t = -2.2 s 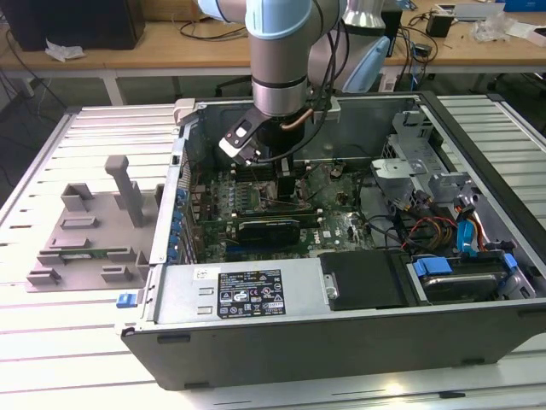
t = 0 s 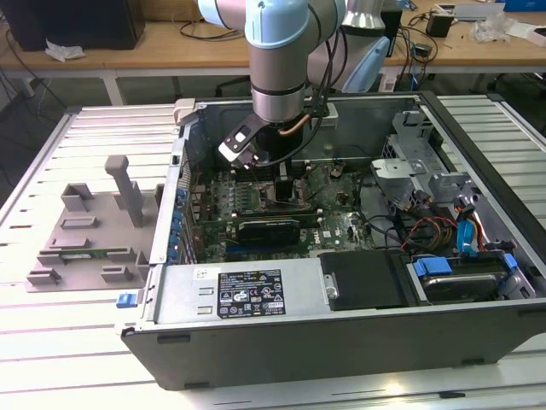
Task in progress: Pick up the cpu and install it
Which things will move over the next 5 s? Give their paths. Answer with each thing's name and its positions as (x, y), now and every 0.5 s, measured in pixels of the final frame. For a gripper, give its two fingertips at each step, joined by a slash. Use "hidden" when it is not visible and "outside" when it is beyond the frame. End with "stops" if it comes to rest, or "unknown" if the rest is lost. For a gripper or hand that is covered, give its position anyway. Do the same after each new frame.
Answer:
gripper: (282, 206)/(280, 189) (282, 206)/(280, 189) (283, 206)/(280, 188) (282, 205)/(280, 188) (282, 206)/(280, 188) (282, 206)/(280, 189) (283, 203)/(280, 181) (283, 200)/(280, 180) (282, 197)/(281, 184) (282, 190)/(281, 189) (282, 189)/(282, 189)

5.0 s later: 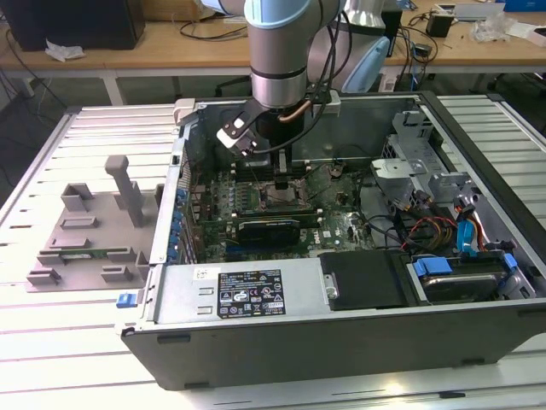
gripper: (282, 189)/(282, 189) (281, 193)/(281, 193) (281, 195)/(281, 195) (282, 196)/(282, 195) (282, 193)/(282, 193) (282, 183)/(282, 183) (282, 176)/(282, 175) stops

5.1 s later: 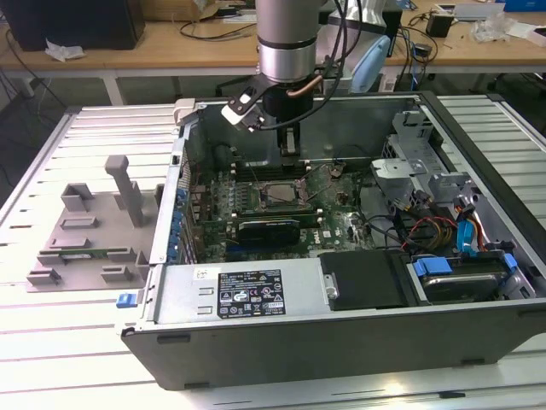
gripper: (287, 174)/(287, 174) (297, 174)/(297, 173) (298, 170)/(298, 170) (298, 167)/(298, 167) (303, 167)/(303, 166) (309, 166)/(309, 166) (316, 166)/(316, 166) (324, 166)/(324, 165) (335, 165)/(335, 165) (342, 166)/(342, 165) (344, 171)/(344, 171)

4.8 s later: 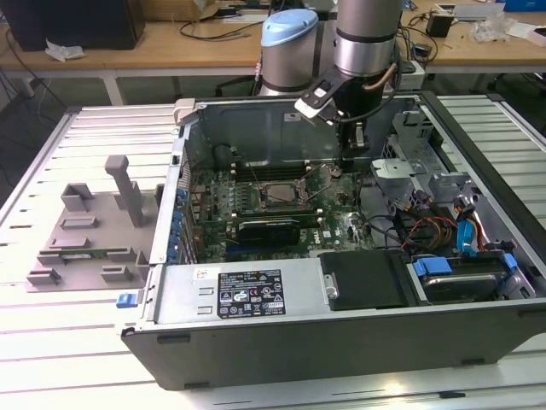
hinged metal CPU socket cover: (317, 182) (317, 182) (317, 182) (317, 182) (316, 181) (314, 180) (311, 178) (308, 177) (305, 176) stops
gripper: (344, 169)/(344, 169) (343, 174)/(343, 173) (342, 178)/(342, 178) (339, 180)/(339, 180) (338, 180)/(338, 180) (334, 180)/(334, 180) (327, 180)/(327, 180) (322, 180)/(322, 180) (317, 180)/(317, 180) (314, 180)/(314, 180) (311, 181)/(311, 180)

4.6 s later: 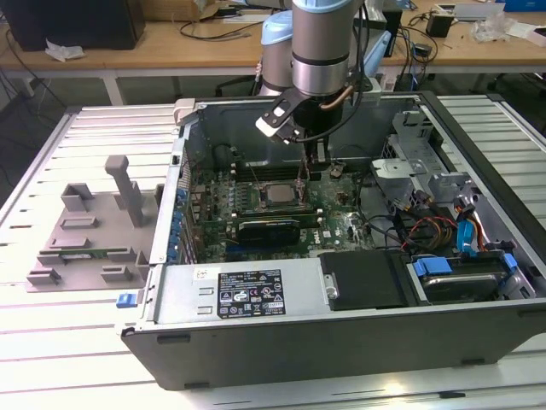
hinged metal CPU socket cover: (304, 175) (302, 175) (299, 177) (292, 183) (286, 188) (282, 191) stops
gripper: (314, 180)/(314, 180) (311, 181)/(311, 180) (310, 181)/(310, 181) (309, 181)/(309, 181) (306, 181)/(306, 181) (297, 182)/(297, 182) (291, 185)/(291, 185) (284, 188)/(284, 188) (280, 193)/(280, 193) stops

